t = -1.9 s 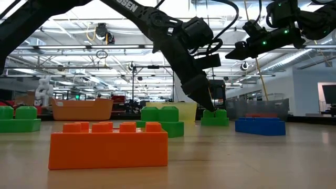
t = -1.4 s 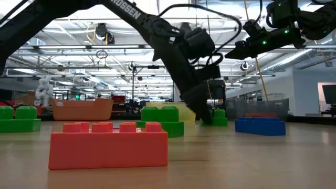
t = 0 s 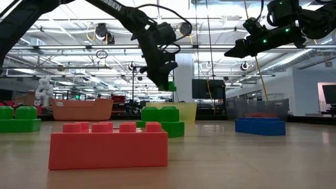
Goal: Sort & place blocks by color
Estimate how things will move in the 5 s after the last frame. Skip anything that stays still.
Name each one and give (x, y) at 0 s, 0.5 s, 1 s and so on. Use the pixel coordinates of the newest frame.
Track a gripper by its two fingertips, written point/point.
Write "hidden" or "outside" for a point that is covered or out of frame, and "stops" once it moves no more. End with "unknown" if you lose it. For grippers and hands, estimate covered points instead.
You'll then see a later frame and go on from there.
green block: (167, 87) hidden hidden hidden hidden hidden hidden (160, 116) stops
green block: (160, 123) (160, 123) (160, 123) (160, 123) (160, 123) (160, 123) (160, 123) (185, 95) (168, 81) (161, 72) (167, 76)
robot's left gripper: (164, 89)/(168, 90) (161, 88)/(171, 90) (171, 76)/(173, 72) (168, 68)/(167, 58) (163, 102)/(157, 100) (159, 123)/(148, 126) (159, 133)/(153, 137) (181, 101)/(183, 102) (166, 70)/(170, 71) (155, 77)/(160, 77) (161, 75)/(169, 75)

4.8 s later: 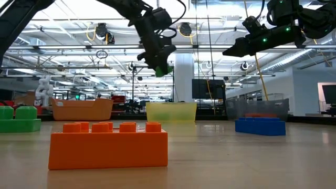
green block: (164, 70) (171, 85) (178, 100) (184, 115) stops
green block: (18, 120) (18, 120) (18, 120) (18, 120) (18, 120) (18, 120) (18, 120) (18, 120) (18, 120) (27, 120) (89, 92)
robot's left gripper: (162, 74)/(166, 74) (161, 81)/(170, 81) (163, 81)/(171, 81) (150, 77)/(155, 76) (114, 65)/(119, 64) (117, 61)/(126, 51) (48, 94)/(47, 90) (26, 98)/(11, 99) (22, 118)/outside (17, 131)/(8, 133) (90, 108)/(90, 107)

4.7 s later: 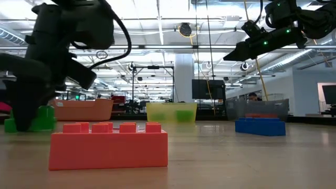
green block: (31, 120) (128, 73) (160, 72) (167, 82) (164, 86) (169, 104) (172, 115) stops
robot's left gripper: (32, 128)/(25, 130) (136, 81)/(139, 80) (165, 68)/(170, 66) (171, 80)/(177, 80) (161, 91)/(167, 91) (164, 90)/(171, 90) (169, 85)/(178, 85) (172, 73)/(178, 72) (221, 42)/(228, 35) (181, 41)/(185, 34) (153, 62)/(156, 57)
robot's right gripper: (224, 59)/(229, 57) (224, 56)/(229, 55) (224, 56)/(229, 55) (224, 55)/(229, 53) (224, 55)/(229, 54) (224, 55)/(229, 54) (224, 56)/(229, 54) (224, 56)/(229, 56) (223, 60)/(228, 62) (221, 58)/(225, 61) (196, 44)/(197, 52)

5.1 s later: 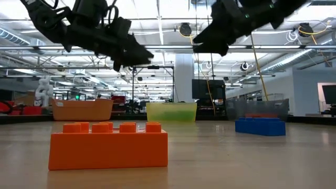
blue block: (260, 127) (260, 127) (260, 127) (260, 127) (264, 126) (264, 126) (198, 112) (149, 79) (148, 76) (146, 74) (144, 71)
robot's left gripper: (152, 61)/(154, 56) (142, 43)/(144, 38) (139, 48)/(140, 43) (137, 53)/(136, 47) (135, 53)/(134, 48) (134, 54)/(133, 48) (135, 50)/(133, 44) (130, 53)/(130, 51) (135, 55)/(129, 67) (146, 61)/(133, 83) (146, 62)/(138, 78)
robot's right gripper: (193, 43)/(194, 51) (217, 50)/(223, 59) (239, 89)/(252, 96) (248, 115)/(262, 116) (263, 127)/(275, 125) (269, 129)/(273, 128) (201, 118)/(205, 117) (150, 85)/(152, 87) (147, 82)/(149, 84) (146, 77)/(147, 82) (146, 75)/(147, 80)

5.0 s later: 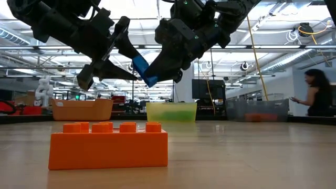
blue block: (144, 71) (145, 73) (144, 77) (134, 75) (114, 72) hidden hidden hidden hidden hidden hidden
robot's left gripper: (146, 62)/(138, 78) (145, 62)/(140, 72) (141, 69)/(138, 75) (132, 70)/(131, 74) (105, 69)/(105, 72) (86, 82)/(89, 86) (92, 83)/(98, 88) (99, 72)/(100, 67) (60, 72)/(53, 56) outside outside
robot's right gripper: (146, 75)/(147, 80) (145, 75)/(147, 80) (144, 74)/(146, 80) (155, 88)/(157, 93) (157, 90)/(159, 95) (156, 89)/(158, 94) (156, 88)/(158, 94) (165, 99)/(167, 102) (156, 71)/(155, 77) (156, 70)/(156, 76) (169, 82)/(167, 87)

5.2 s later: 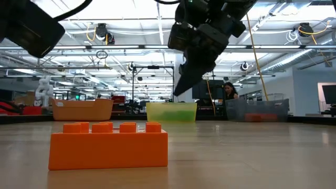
blue block: hidden hidden hidden hidden (10, 105) (49, 90) (82, 84) (91, 89) hidden hidden hidden
robot's left gripper: outside outside outside outside outside (62, 87)/(64, 89) (84, 88)/(87, 89) (92, 90)/(96, 91) (91, 90)/(102, 93) (120, 80)/(126, 78) (150, 27)/(152, 15)
robot's right gripper: (178, 88)/(175, 93) (180, 88)/(178, 94) (179, 87)/(176, 93) (179, 88)/(176, 93) (179, 87)/(176, 93) (186, 83)/(181, 88) (183, 75)/(178, 81) (184, 74)/(179, 80) (191, 85)/(185, 90) (200, 95)/(194, 100) (187, 96)/(183, 101)

